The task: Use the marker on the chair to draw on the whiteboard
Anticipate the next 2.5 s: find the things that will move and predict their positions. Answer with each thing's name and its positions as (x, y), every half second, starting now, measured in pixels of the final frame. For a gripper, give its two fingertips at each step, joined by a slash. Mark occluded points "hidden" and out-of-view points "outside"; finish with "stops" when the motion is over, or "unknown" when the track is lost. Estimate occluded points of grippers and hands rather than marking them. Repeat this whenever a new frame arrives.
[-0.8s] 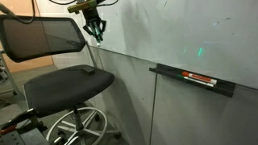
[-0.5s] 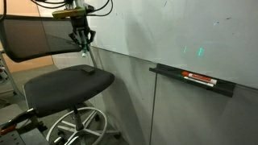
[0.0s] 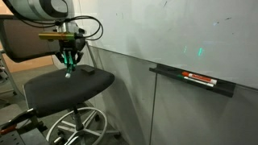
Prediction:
dry-erase marker: (69, 68) (59, 78) (56, 81) (55, 84) stops
gripper: (74, 71)/(70, 71) (63, 80)/(59, 80) (59, 83)/(55, 83) (58, 83)/(53, 83) (64, 81)/(49, 81) (67, 78)/(52, 79)

